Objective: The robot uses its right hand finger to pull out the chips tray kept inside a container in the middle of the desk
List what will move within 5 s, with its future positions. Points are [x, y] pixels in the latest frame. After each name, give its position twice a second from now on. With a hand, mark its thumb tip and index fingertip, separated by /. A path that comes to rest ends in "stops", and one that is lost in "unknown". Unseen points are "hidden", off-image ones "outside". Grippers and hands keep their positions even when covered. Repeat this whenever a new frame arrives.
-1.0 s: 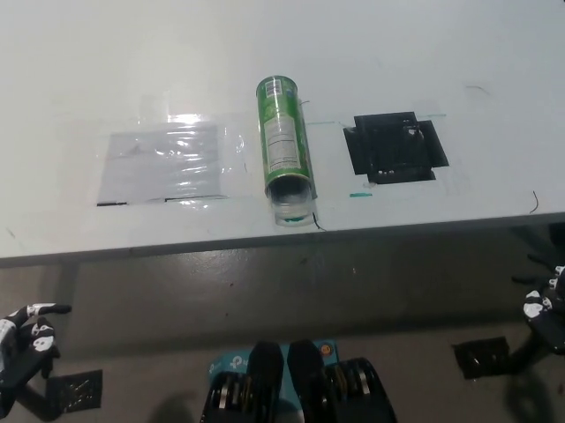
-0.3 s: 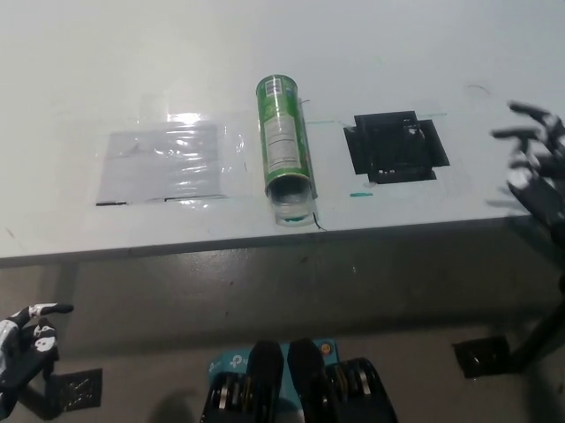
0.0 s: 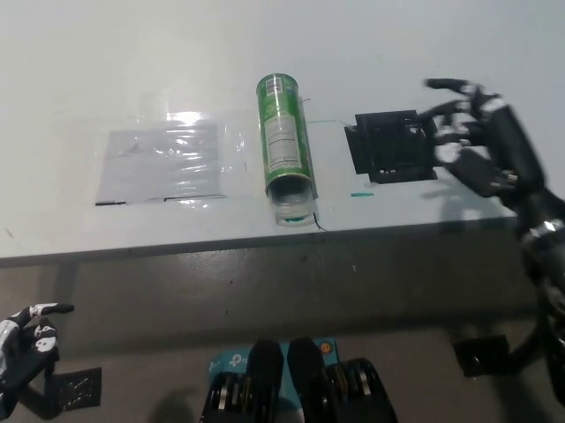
clear plastic chips tray: [285, 156] [285, 156] [285, 156] [285, 156] [285, 156] [285, 157] [285, 168] [286, 187] [290, 191] [292, 207] [287, 198]
left robot hand: [43, 318]/[74, 308] [47, 315]/[76, 306] [47, 308]/[77, 299] [48, 307]/[77, 297] [46, 302]/[76, 290] [44, 296]/[75, 286] [43, 293]/[74, 282] [41, 291]/[72, 279] [41, 291]/[73, 280] [41, 291]/[73, 280] [41, 301]/[72, 293]
right robot hand: [444, 123]/[425, 83] [363, 120]/[334, 101] [336, 138]/[307, 134] [313, 174]/[286, 178] [296, 195]/[275, 198] [297, 196]/[277, 203] [301, 219]/[277, 220] [309, 256]/[279, 251] [314, 263]/[284, 258] [320, 281]/[290, 278] [300, 232]/[302, 194]

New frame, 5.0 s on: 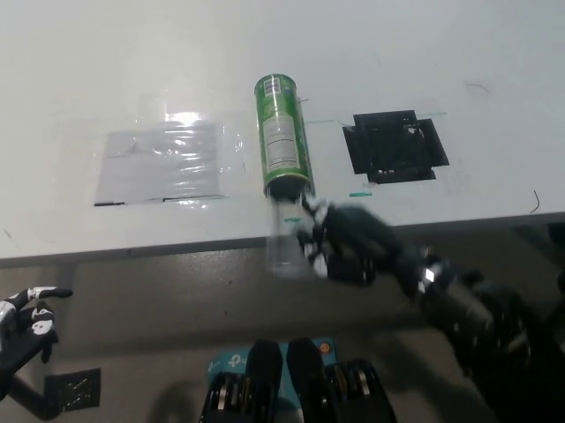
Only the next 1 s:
right robot hand: [300, 232]/[302, 194] [315, 156]/[275, 106] [456, 182]/[422, 124]

